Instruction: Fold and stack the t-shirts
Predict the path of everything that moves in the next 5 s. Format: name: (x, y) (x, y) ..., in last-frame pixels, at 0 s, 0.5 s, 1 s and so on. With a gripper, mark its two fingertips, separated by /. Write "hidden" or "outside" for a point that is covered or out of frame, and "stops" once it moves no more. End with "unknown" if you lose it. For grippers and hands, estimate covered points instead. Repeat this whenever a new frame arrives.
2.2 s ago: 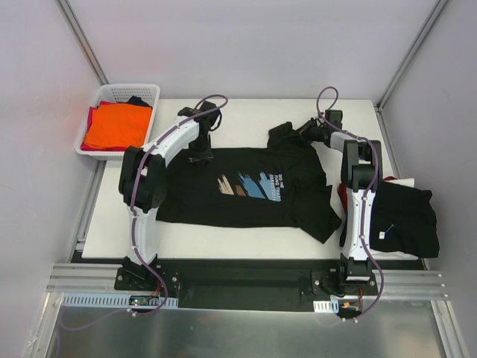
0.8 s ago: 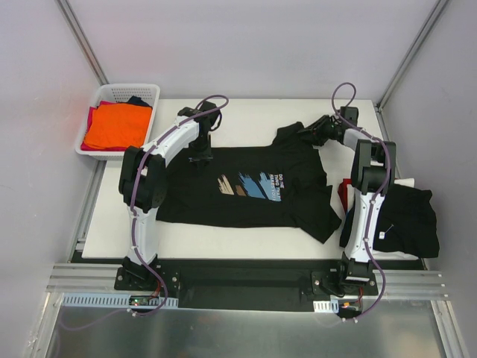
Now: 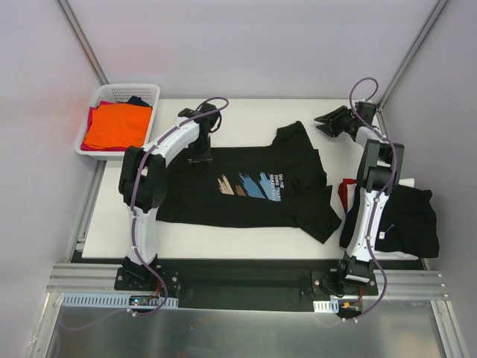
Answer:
robot's right gripper: (315, 119)/(317, 126) (303, 122)/(305, 129) (299, 129)/(299, 130) (299, 131)/(299, 131) (301, 119)/(301, 119) (293, 150)/(293, 150) (295, 178)/(297, 180) (296, 162)/(302, 170) (295, 163)/(301, 170) (295, 171)/(301, 178) (294, 170)/(299, 177)

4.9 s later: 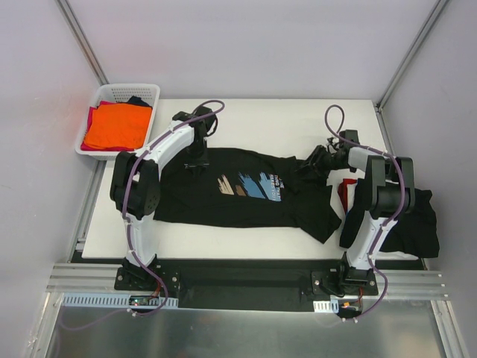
robot's left gripper: (194, 173)/(199, 173) (195, 173)/(199, 173) (196, 167)/(201, 167) (197, 167)/(201, 167) (198, 166)/(203, 166) (194, 169)/(201, 169) (161, 159)/(182, 153) (171, 150)/(188, 145) (176, 148)/(177, 148) (175, 151)/(176, 151) (180, 152)/(181, 152)
robot's right gripper: (296, 170)/(301, 177) (285, 171)/(290, 177) (288, 170)/(292, 174) (294, 171)/(294, 171) (308, 145)/(308, 145) (307, 167)/(307, 167) (307, 175)/(307, 175) (306, 178)/(306, 178) (306, 177)/(306, 177) (303, 175)/(303, 175) (304, 169)/(304, 169)

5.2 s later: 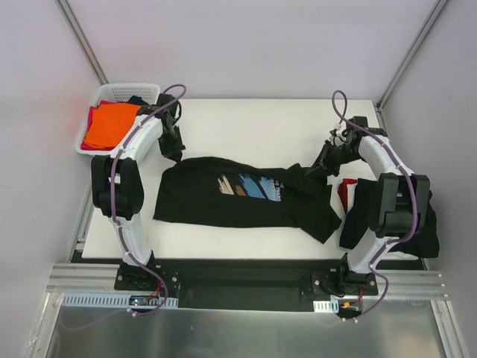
robot's left gripper: (179, 160)/(180, 160) (172, 170)/(172, 170) (160, 176)/(161, 176) (157, 182)/(158, 182) (157, 192)/(158, 191) (144, 194)/(169, 187) (172, 180)/(173, 180) (194, 186)/(195, 186) (193, 194)/(193, 194) (196, 187)/(196, 187) (192, 196)/(193, 196)
robot's right gripper: (306, 175)/(306, 175) (318, 179)/(318, 179) (322, 184)/(322, 184) (323, 189)/(323, 189) (325, 196)/(325, 196) (324, 195)/(329, 200) (321, 188)/(321, 188) (303, 197)/(303, 197) (301, 207)/(301, 207) (300, 205)/(300, 205) (296, 195)/(296, 195)

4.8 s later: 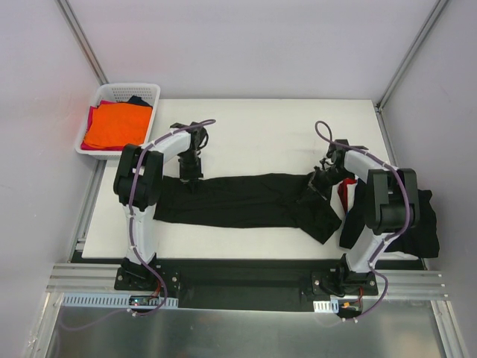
black t-shirt with brushstroke print: (251, 202) (251, 200) (248, 197) (243, 195) (243, 195) (243, 195) (243, 195) (244, 193) (247, 188) (246, 180) (244, 181)
robot's left gripper: (194, 193)/(194, 193) (190, 198)/(191, 198) (188, 213)/(189, 213) (200, 216)/(201, 216) (214, 181)/(214, 181) (202, 204)/(203, 204) (201, 205)/(202, 205) (197, 213)/(198, 213) (196, 220)/(197, 220) (204, 220)/(205, 220) (209, 220)/(209, 220)
robot's right gripper: (298, 201)/(298, 201) (297, 182)/(297, 182) (285, 158)/(285, 158) (275, 149)/(275, 149) (285, 160)/(285, 160) (302, 189)/(302, 189) (297, 192)/(297, 192) (293, 188)/(293, 188) (298, 171)/(298, 171) (282, 158)/(282, 158) (288, 170)/(288, 170)

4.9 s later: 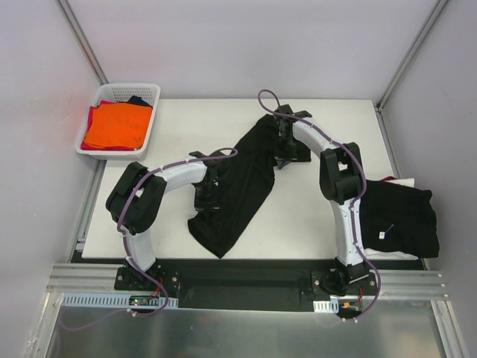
robot's left gripper: (208, 220)/(209, 220) (210, 217)/(211, 217) (219, 200)/(220, 200) (213, 215)/(213, 215) (212, 216)/(213, 216) (210, 219)/(211, 219) (203, 230)/(203, 230) (213, 231)/(214, 231) (233, 235)/(233, 235) (234, 222)/(236, 222) (223, 191)/(224, 191)
robot's right gripper: (281, 167)/(281, 167) (308, 167)/(308, 167) (293, 150)/(293, 150) (290, 158)/(290, 158) (305, 154)/(305, 154) (308, 153)/(308, 153) (305, 150)/(305, 150) (295, 143)/(295, 143) (282, 138)/(283, 138) (298, 135)/(298, 135) (278, 175)/(278, 175)

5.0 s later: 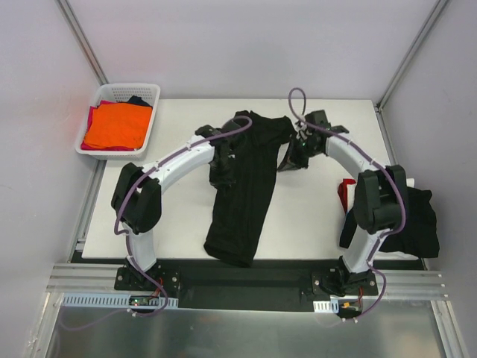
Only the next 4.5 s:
black t-shirt with brushstroke print: (248, 185) (248, 185) (248, 185) (248, 185) (248, 185) (249, 185) (249, 186) (252, 189) (256, 190) (259, 190)
robot's left gripper: (225, 193)/(226, 193) (210, 175)/(211, 174) (188, 177)/(189, 177) (174, 173)/(175, 172) (157, 154)/(159, 153) (153, 163)/(155, 162) (153, 167)/(156, 166) (154, 166)/(156, 165) (157, 165)/(160, 164) (161, 165)/(163, 164)
robot's right gripper: (279, 169)/(279, 169) (278, 206)/(278, 206) (270, 216)/(270, 216) (259, 222)/(259, 222) (239, 230)/(239, 230) (243, 238)/(243, 238) (251, 246)/(251, 246) (260, 250)/(260, 250) (271, 251)/(271, 251) (277, 249)/(278, 248)

